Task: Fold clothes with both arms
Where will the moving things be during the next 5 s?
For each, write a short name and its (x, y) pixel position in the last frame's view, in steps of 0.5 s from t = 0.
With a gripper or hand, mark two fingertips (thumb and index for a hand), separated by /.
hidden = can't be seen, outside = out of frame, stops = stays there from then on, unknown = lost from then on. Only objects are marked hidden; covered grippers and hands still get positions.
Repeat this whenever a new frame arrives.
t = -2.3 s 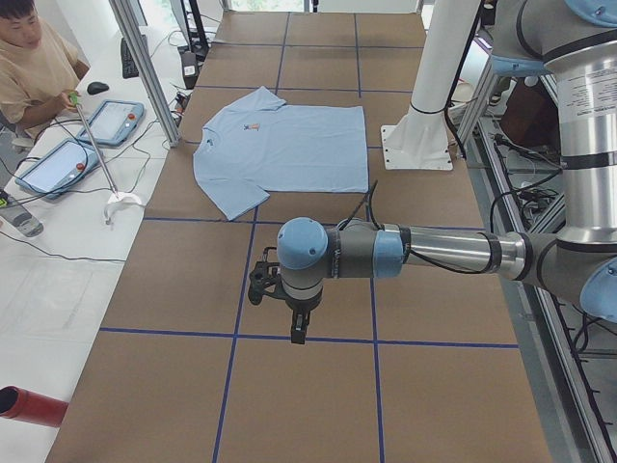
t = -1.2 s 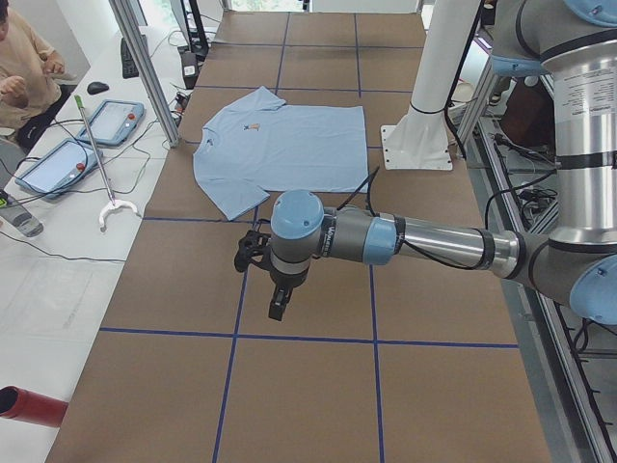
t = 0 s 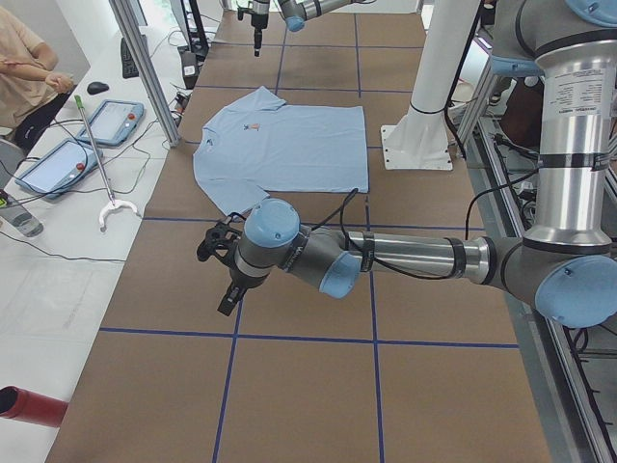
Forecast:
hand on the left: (69, 80)/(73, 87) (65, 76)/(67, 85) (60, 71)/(61, 83) (58, 69)/(58, 82) (58, 69)/(59, 82) (59, 69)/(59, 81) (58, 68)/(59, 80) (56, 66)/(57, 78) (55, 64)/(55, 75) (56, 64)/(57, 74) (59, 65)/(62, 75)
hand on the right: (62, 75)/(67, 82) (59, 71)/(60, 80) (55, 67)/(53, 77) (54, 66)/(50, 76) (54, 66)/(51, 77) (55, 66)/(51, 77) (54, 66)/(51, 76) (53, 64)/(50, 75) (52, 62)/(49, 73) (53, 62)/(52, 72) (57, 63)/(59, 72)
robot's left gripper: (228, 307)/(247, 277) (228, 307)/(248, 277) (228, 307)/(248, 277) (228, 307)/(248, 277) (228, 307)/(248, 277) (228, 307)/(248, 277) (228, 307)/(248, 277) (228, 307)/(248, 277) (224, 300)/(246, 271) (213, 261)/(233, 237) (211, 227)/(222, 204)
robot's right gripper: (256, 60)/(256, 53) (255, 79)/(256, 72) (260, 90)/(261, 84) (262, 92)/(263, 87) (261, 90)/(261, 89) (257, 90)/(257, 90) (250, 104)/(250, 103) (251, 116)/(251, 116) (251, 121)/(253, 114) (245, 98)/(247, 85) (244, 55)/(243, 46)

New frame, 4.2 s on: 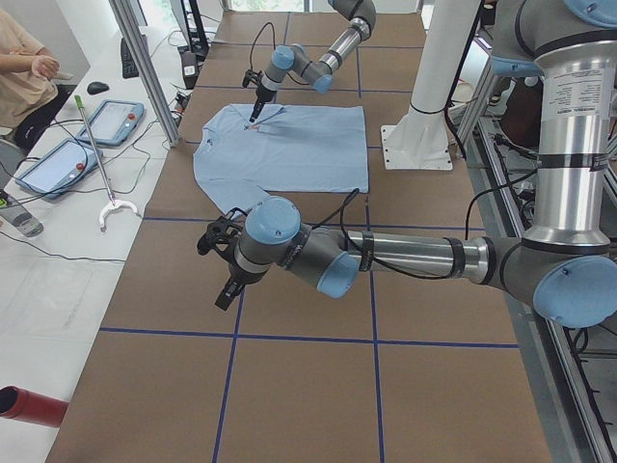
hand on the left: (54, 63)/(54, 74) (57, 64)/(59, 75) (60, 66)/(64, 75) (63, 68)/(67, 75) outside outside outside (7, 21)/(3, 14) (21, 46)/(21, 46) (38, 74)/(41, 82) (39, 75)/(41, 84)
hand on the right: (51, 61)/(48, 72) (55, 62)/(56, 72) (59, 64)/(63, 72) (62, 65)/(68, 72) outside outside outside (10, 34)/(5, 26) (25, 52)/(23, 52) (42, 72)/(44, 81) (42, 72)/(45, 81)
robot's left gripper: (220, 285)/(242, 260) (210, 241)/(225, 217) (214, 222)/(222, 200) (221, 219)/(225, 201) (222, 218)/(225, 203) (226, 220)/(229, 206) (228, 218)/(230, 211) (228, 206)/(228, 205) (239, 175)/(239, 175) (245, 165)/(245, 165) (245, 169)/(245, 163)
robot's right gripper: (249, 115)/(252, 103) (242, 78)/(244, 66) (246, 40)/(244, 31) (250, 31)/(247, 23) stops

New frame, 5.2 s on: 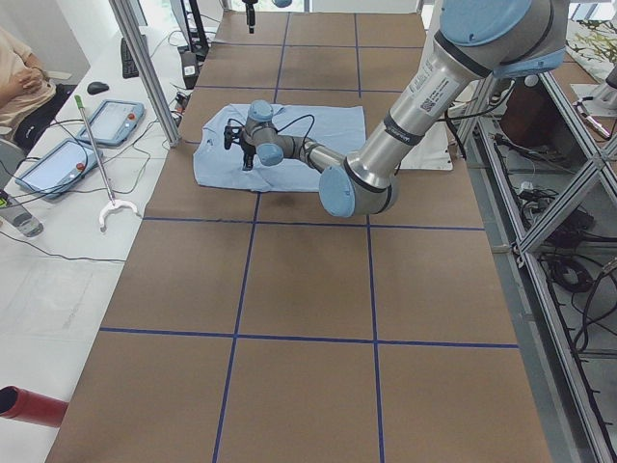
robot's left gripper: (247, 170)/(248, 158) (264, 169)/(267, 149) (299, 172)/(301, 151) (345, 183)/(344, 161) (366, 191)/(363, 173) (366, 191)/(364, 179) (366, 193)/(364, 181) (366, 192)/(364, 183) (366, 186)/(366, 186) (367, 179)/(367, 179) (367, 177)/(367, 177)
robot's right gripper: (253, 38)/(251, 30) (278, 61)/(278, 52) (317, 81)/(319, 75) (346, 88)/(349, 83) (349, 91)/(352, 85) (349, 91)/(352, 86) (349, 91)/(352, 86) (349, 91)/(352, 86) (350, 93)/(354, 87) (352, 101)/(359, 97) (352, 110)/(359, 105)

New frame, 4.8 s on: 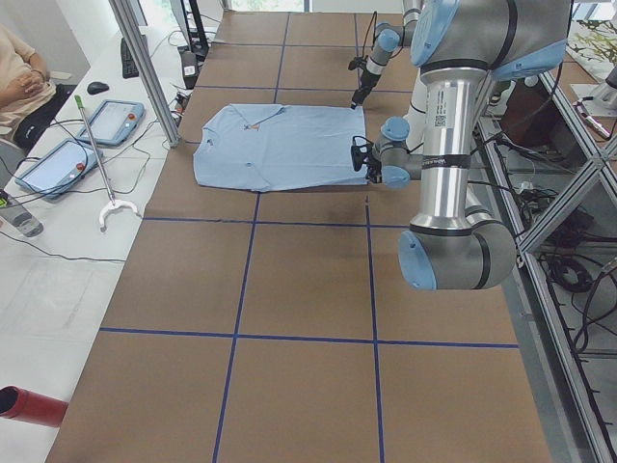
hand on the right: (42, 74)/(40, 85) (41, 73)/(37, 84) (40, 72)/(35, 83) (37, 72)/(30, 82) (33, 71)/(25, 81) (35, 73)/(26, 83) (37, 77)/(28, 87) (34, 74)/(25, 83) stops
robot's left gripper: (367, 178)/(367, 177) (367, 177)/(367, 176) (367, 176)/(367, 176) (369, 172)/(369, 172) (386, 140)/(386, 140) (375, 123)/(375, 123) (323, 128)/(323, 127) (288, 146)/(288, 146) (262, 167)/(262, 167) (247, 183)/(247, 183) (246, 188)/(246, 188)
robot's right gripper: (352, 108)/(359, 103) (354, 111)/(360, 105) (356, 111)/(360, 107) (358, 105)/(358, 105) (366, 80)/(366, 80) (353, 62)/(353, 62) (318, 60)/(319, 60) (293, 72)/(293, 72) (267, 87)/(268, 87) (256, 101)/(256, 101) (256, 103)/(256, 103)

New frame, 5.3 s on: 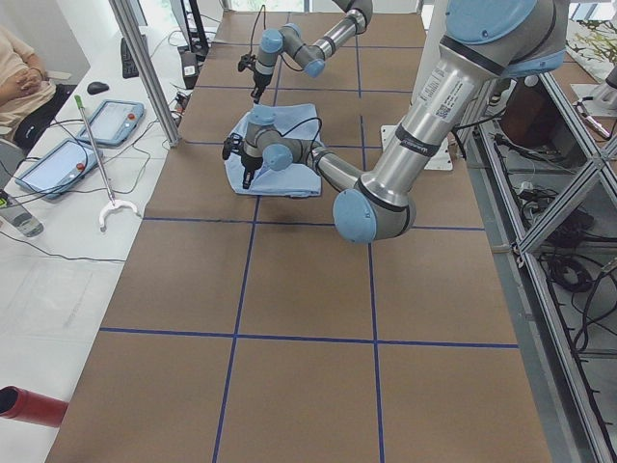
light blue t-shirt: (276, 153) (276, 153) (276, 153) (276, 153) (276, 153) (275, 155) (274, 160) (272, 164) (259, 174) (245, 184) (241, 187)
robot's left gripper: (246, 188)/(246, 188) (249, 184)/(252, 175) (283, 187)/(286, 168) (304, 195)/(307, 176) (310, 193)/(312, 182) (315, 191)/(315, 188) (319, 200)/(319, 200) (280, 212)/(280, 212) (225, 220)/(225, 220) (190, 225)/(190, 225) (192, 221)/(201, 209)
robot's right gripper: (256, 102)/(256, 102) (254, 104)/(257, 97) (253, 105)/(258, 92) (253, 105)/(258, 92) (253, 105)/(259, 92) (253, 105)/(259, 92) (254, 106)/(259, 93) (253, 106)/(259, 93) (253, 106)/(259, 93) (253, 106)/(259, 94) (255, 121)/(263, 110)

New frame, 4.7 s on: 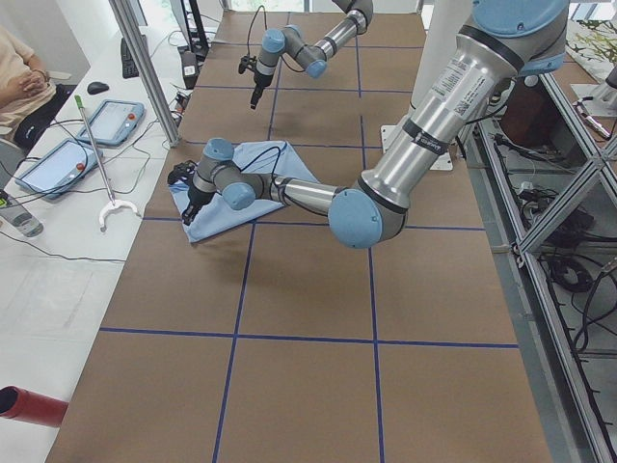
light blue t-shirt: (241, 187) (241, 187) (241, 187) (241, 187) (242, 186) (251, 178) (259, 171) (271, 163) (287, 154) (303, 145) (304, 145)
robot's left gripper: (187, 224)/(190, 221) (192, 221)/(205, 205) (194, 222)/(207, 205) (194, 222)/(207, 205) (194, 222)/(207, 205) (194, 223)/(208, 206) (197, 222)/(210, 205) stops
robot's right gripper: (253, 108)/(259, 96) (257, 128)/(265, 118) (267, 141)/(272, 134) (270, 145)/(275, 137) (271, 146)/(275, 138) (273, 143)/(273, 142) (274, 137)/(274, 136) (301, 113)/(301, 113) (336, 111)/(336, 111) (348, 116)/(348, 115) (350, 120)/(350, 113)

